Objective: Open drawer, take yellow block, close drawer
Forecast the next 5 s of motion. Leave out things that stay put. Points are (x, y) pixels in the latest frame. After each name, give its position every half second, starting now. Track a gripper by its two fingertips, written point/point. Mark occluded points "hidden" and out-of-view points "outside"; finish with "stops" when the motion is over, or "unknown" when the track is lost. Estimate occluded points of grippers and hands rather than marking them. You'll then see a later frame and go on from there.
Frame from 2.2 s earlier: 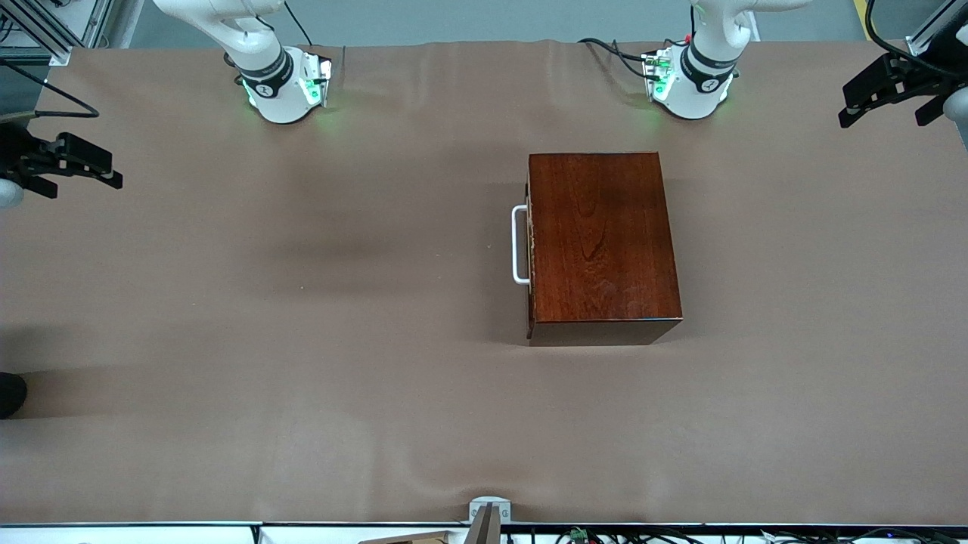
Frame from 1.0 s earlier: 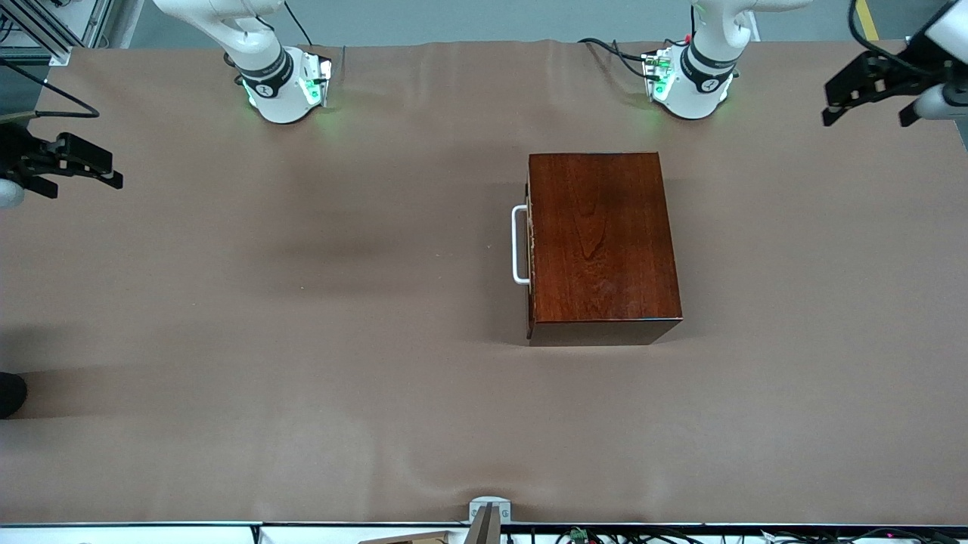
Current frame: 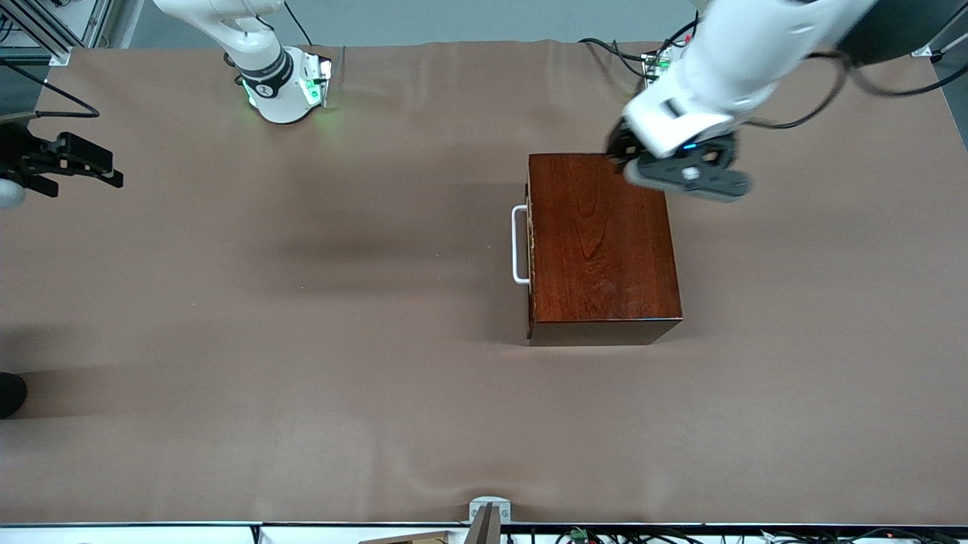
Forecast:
wooden drawer with white handle: (584, 246) (584, 246) (584, 246) (584, 246) (584, 246) (584, 246) (580, 246) (561, 246) (535, 246) (518, 246) (515, 246)
robot's left gripper: (623, 168)/(684, 181) (514, 169)/(568, 175) (472, 190)/(520, 190) (459, 217)/(501, 217) (472, 234)/(513, 232) (478, 241)/(518, 235) (476, 253)/(515, 244) (456, 257)/(496, 246) (432, 258)/(472, 246) (404, 256)/(445, 245) (396, 251)/(438, 241)

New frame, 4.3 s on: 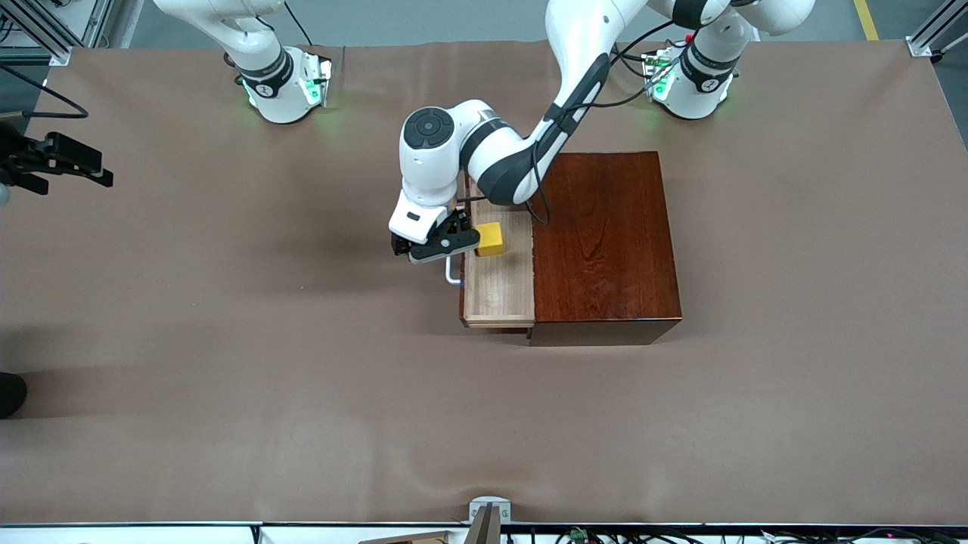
robot's left gripper: (410, 257)/(450, 246) (402, 255)/(443, 244) (383, 235)/(430, 226) (429, 219)/(484, 212) (512, 220)/(572, 212) (664, 258)/(726, 250) (767, 222)/(834, 220) (796, 186)/(862, 183) (824, 171)/(891, 166) (837, 165)/(904, 159) (840, 164)/(908, 158)
robot's right gripper: (50, 188)/(110, 181) (44, 188)/(105, 181) (41, 193)/(102, 187) (28, 209)/(87, 208) (31, 237)/(87, 238) (81, 242)/(130, 256) (152, 234)/(193, 263) (254, 219)/(288, 258) (346, 219)/(368, 263) (412, 222)/(424, 267) (455, 211)/(462, 255)

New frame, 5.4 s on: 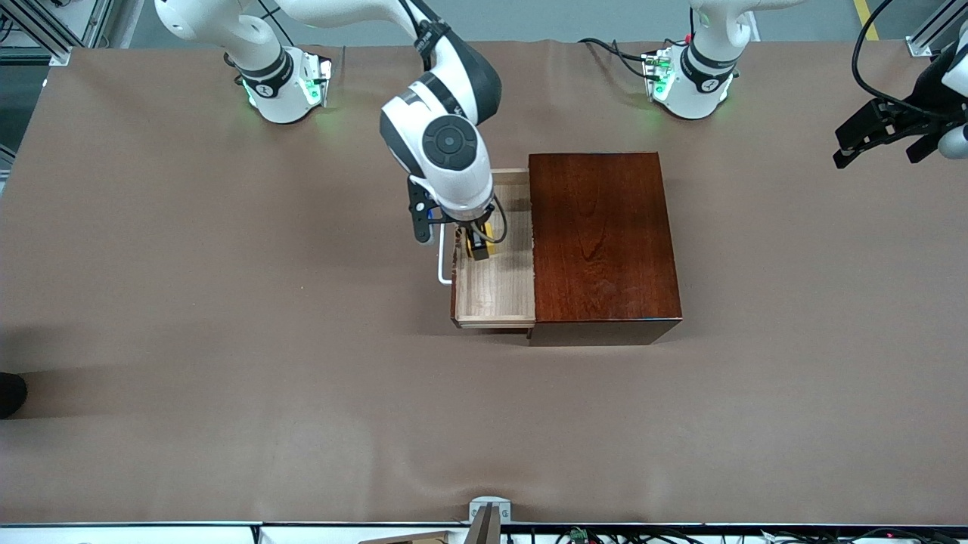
yellow block: (479, 239) (479, 239) (475, 240) (466, 243) (457, 247) (428, 254) (382, 265) (319, 278) (261, 288) (228, 295) (209, 299)
robot's left gripper: (839, 164)/(907, 158) (841, 160)/(909, 155) (840, 159)/(909, 154) (811, 158)/(880, 152) (750, 151)/(817, 142) (665, 154)/(727, 141) (589, 176)/(645, 162) (522, 201)/(573, 184) (434, 230)/(479, 210) (380, 244)/(417, 223) (395, 261)/(424, 236)
robot's right gripper: (474, 207)/(481, 249) (479, 208)/(487, 247) (481, 220)/(486, 244) (479, 225)/(484, 250) (465, 229)/(470, 255) (427, 236)/(437, 261) (377, 255)/(391, 278) (316, 270)/(334, 291) (245, 280)/(266, 296) (205, 287)/(227, 297) (184, 294)/(207, 299)

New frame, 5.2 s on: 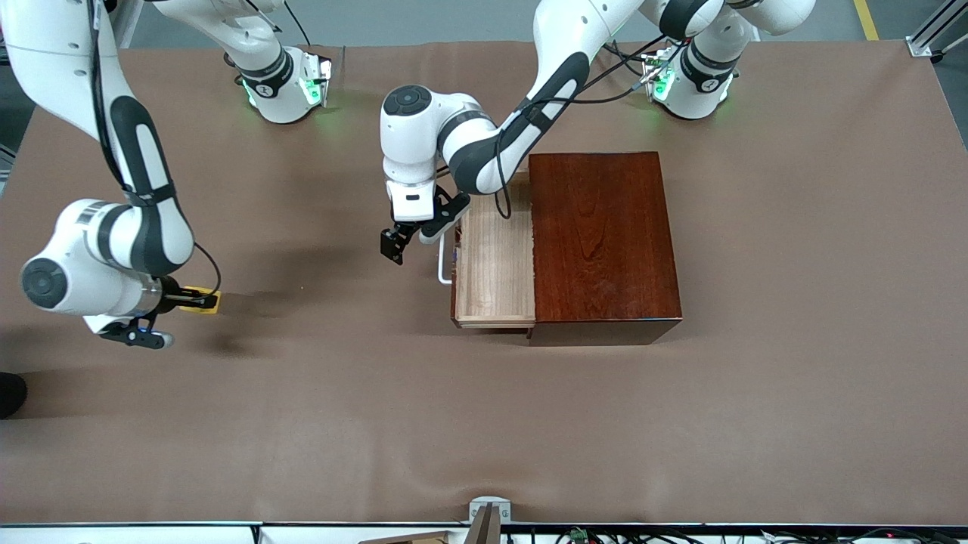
wooden drawer with white handle: (511, 246) (517, 246) (557, 246) (568, 246) (579, 246) stops
robot's left gripper: (398, 262)/(426, 236) (412, 265)/(435, 236) (461, 286)/(478, 251) (485, 279)/(501, 241) (495, 275)/(509, 236) (490, 269)/(509, 230) (553, 256)/(582, 212) (618, 248)/(655, 205) (721, 229)/(773, 192) (809, 203)/(875, 179) (860, 192)/(936, 178)
robot's right gripper: (189, 295)/(212, 300) (200, 296)/(222, 300) (192, 298)/(226, 304) (164, 299)/(205, 305) (125, 282)/(171, 288) (72, 249)/(123, 255) (41, 218)/(93, 224) (25, 190)/(84, 193) (22, 181)/(85, 185) (12, 184)/(76, 188) (11, 184)/(76, 187)

